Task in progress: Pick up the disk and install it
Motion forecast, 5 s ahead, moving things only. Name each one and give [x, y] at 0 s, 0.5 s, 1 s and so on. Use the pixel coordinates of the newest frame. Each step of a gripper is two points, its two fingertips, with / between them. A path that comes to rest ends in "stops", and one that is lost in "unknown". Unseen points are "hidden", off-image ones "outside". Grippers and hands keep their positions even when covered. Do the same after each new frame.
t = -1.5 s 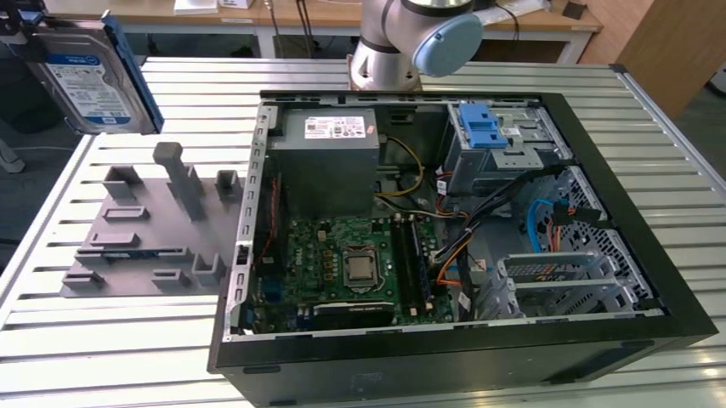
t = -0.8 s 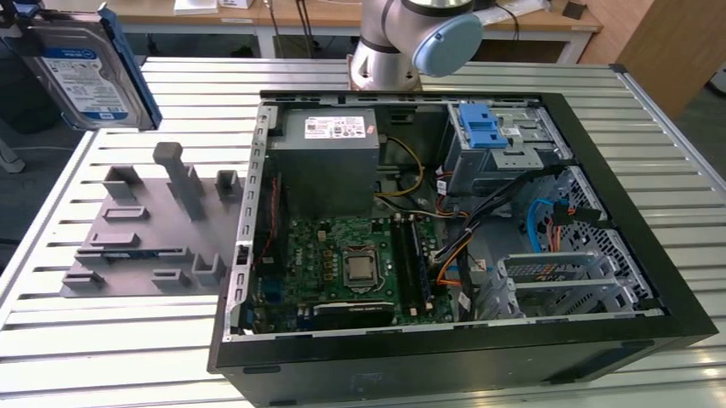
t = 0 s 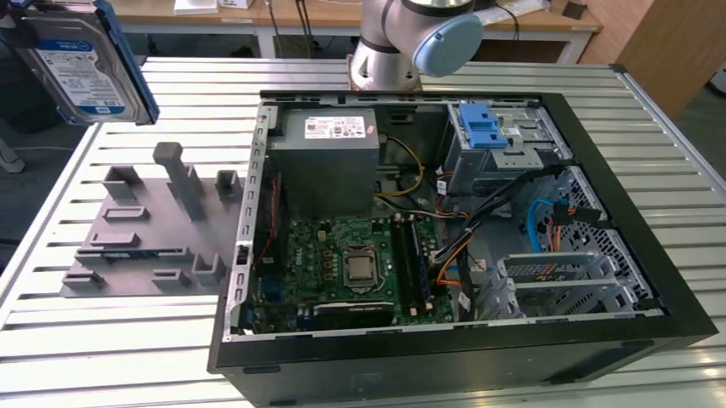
hard drive in blue caddy: [86, 65] [84, 61] [82, 57] [80, 53] [78, 49] [75, 45] [71, 40] [67, 34] [65, 33] [63, 35] [60, 38]
gripper: [44, 36]/[31, 50] [40, 31]/[28, 45] [39, 29]/[26, 43] [37, 25]/[24, 39] [34, 21]/[21, 34] [30, 14]/[17, 28] [26, 8]/[12, 21] [22, 1]/[7, 14] outside/[5, 13] [17, 2]/[2, 16] [13, 6]/outside

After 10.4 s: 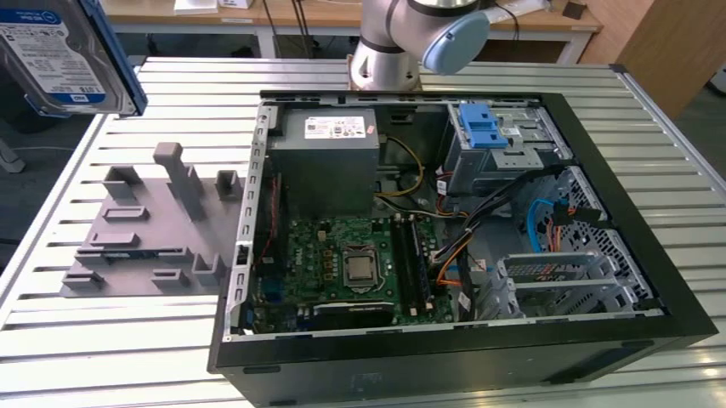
hard drive in blue caddy: [59, 45] [63, 47] [69, 50] [74, 52] [80, 54] [88, 56] [98, 58] [108, 60] [117, 61] [127, 63] [137, 64]
gripper: [5, 9]/outside [9, 11]/outside [16, 14]/outside [22, 16]/[6, 33] [30, 18]/[13, 35] [37, 20]/[22, 36] [46, 22]/[31, 38] [57, 23]/[42, 40] [67, 24]/[52, 41] [77, 26]/[63, 43] [89, 27]/[76, 44]

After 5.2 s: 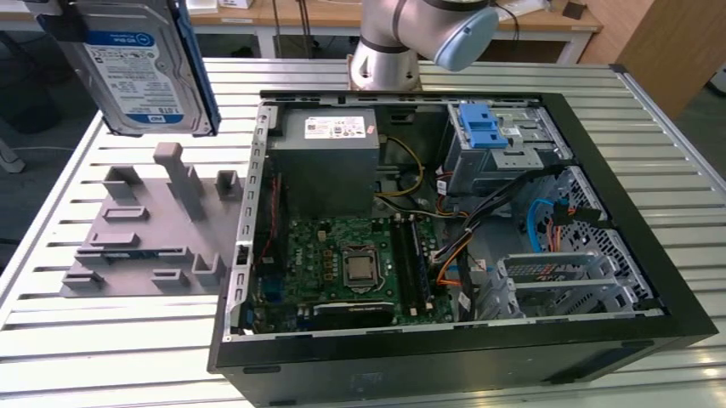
hard drive in blue caddy: [141, 65] [152, 66] [166, 68] [179, 70] [188, 71] [199, 72] [210, 73] [221, 75] [233, 76] [245, 76] [255, 77]
gripper: [94, 28]/[81, 45] [107, 29]/[95, 46] [119, 30]/[108, 48] [132, 32]/[121, 49] [144, 33]/[133, 51] [156, 34]/[146, 52] [169, 36]/[160, 53] [182, 37]/[173, 55] [194, 38]/[186, 56] [205, 39]/[198, 57] [216, 40]/[210, 58]

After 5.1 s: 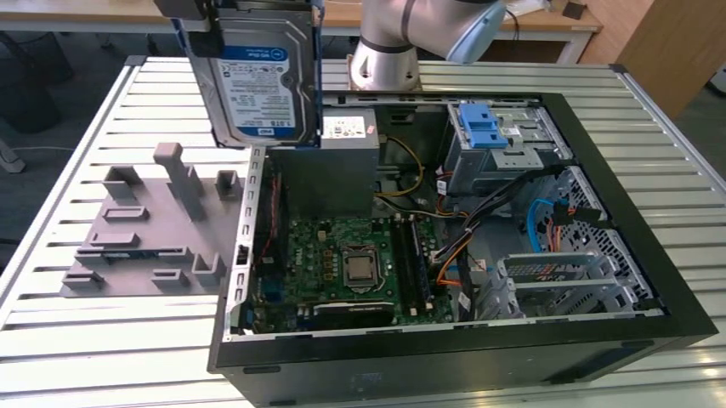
hard drive in blue caddy: [258, 77] [270, 78] [282, 79] [293, 79] [305, 80] [316, 81] [328, 82] [339, 83] [351, 84] [359, 88] [368, 91]
gripper: [218, 40]/[212, 58] [231, 41]/[225, 59] [244, 42]/[239, 60] [255, 42]/[250, 60] [265, 43]/[261, 61] [277, 43]/[273, 61] [287, 44]/[284, 62] [299, 45]/[297, 63] [312, 48]/[311, 66] [321, 51]/[320, 70] [328, 53]/[328, 72]

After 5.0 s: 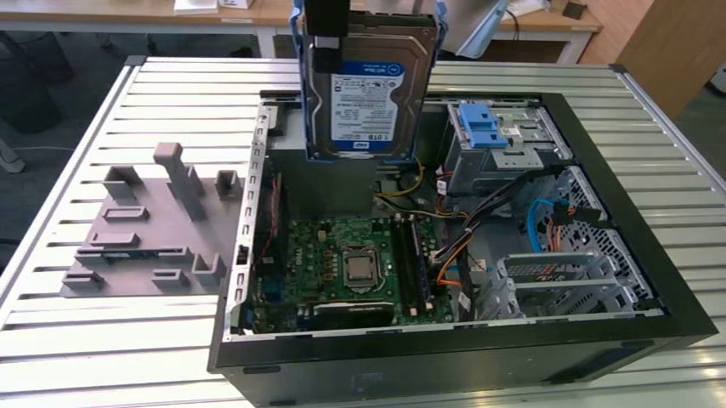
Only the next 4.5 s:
hard drive in blue caddy: [368, 91] [375, 93] [382, 94] [389, 96] [396, 98] [399, 103] [402, 108] [405, 117] [411, 122] [419, 125]
gripper: [328, 53]/[328, 72] [336, 55]/[336, 74] [343, 56]/[343, 75] [350, 57]/[350, 77] [356, 59]/[357, 79] [359, 63]/[360, 83] [360, 70]/[361, 91] [361, 78]/[362, 99] [368, 83]/[369, 105] [379, 85]/[381, 108]

